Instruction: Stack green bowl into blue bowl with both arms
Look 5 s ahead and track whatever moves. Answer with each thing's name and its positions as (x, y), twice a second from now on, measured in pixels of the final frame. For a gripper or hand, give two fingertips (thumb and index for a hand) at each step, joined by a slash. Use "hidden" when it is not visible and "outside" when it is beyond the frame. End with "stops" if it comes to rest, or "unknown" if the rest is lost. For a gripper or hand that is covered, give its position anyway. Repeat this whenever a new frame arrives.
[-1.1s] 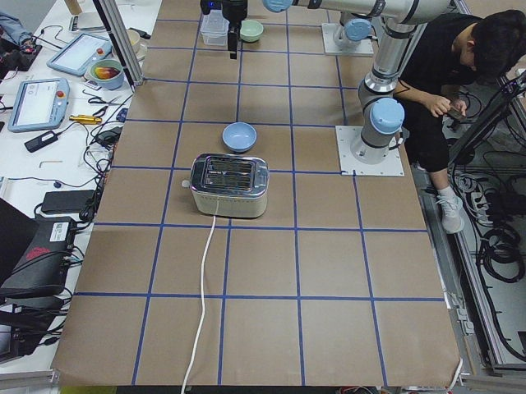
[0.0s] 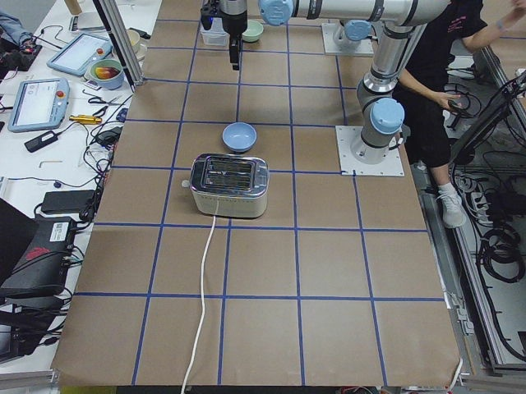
blue bowl: (239, 137) (239, 137) (239, 137) (239, 137) (238, 130) (233, 103) (230, 84) (231, 81) stops
left gripper: (236, 70)/(236, 64) (239, 92)/(239, 86) (242, 114)/(242, 107) (244, 133)/(244, 126) (239, 124)/(239, 120) (234, 96)/(234, 93) (230, 76)/(230, 73) (232, 73)/(232, 70) (232, 70)/(232, 66) (222, 70)/(222, 64) (221, 70)/(221, 65)
right gripper: outside outside outside (244, 18)/(244, 14) (246, 24)/(246, 21) (246, 24)/(246, 21) (247, 23)/(247, 20) (247, 22)/(247, 20) (247, 21)/(247, 18) (245, 20)/(245, 18) (240, 29)/(240, 26)
hand on the left: (457, 97)/(456, 109) (455, 92)/(456, 104) (453, 88)/(455, 99) (451, 84)/(455, 94) (454, 83)/(457, 93) (460, 85)/(463, 95) (462, 86)/(465, 96) (455, 83)/(458, 94) (455, 83)/(458, 94) (453, 84)/(457, 95) (452, 85)/(454, 96)

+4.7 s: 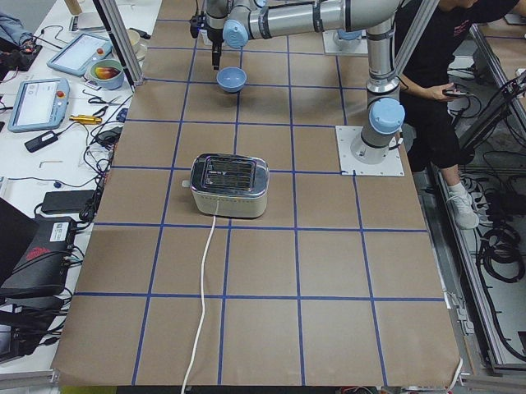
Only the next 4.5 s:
green bowl: hidden (234, 49) (234, 54) (232, 63) (231, 72) stops
left gripper: (216, 70)/(216, 64) (225, 71)/(225, 65) (231, 72)/(231, 66) (233, 73)/(233, 67) stops
right gripper: (244, 20)/(244, 17) (237, 35)/(237, 32) (233, 46)/(233, 43) (232, 54)/(232, 51) (231, 63)/(231, 59) (232, 61)/(232, 57) (233, 56)/(233, 51) stops
hand on the left: (453, 85)/(456, 95) (451, 85)/(453, 96) (448, 84)/(449, 96) (445, 83)/(446, 93) (441, 81)/(443, 91) (440, 82)/(441, 92) (439, 85)/(440, 94) stops

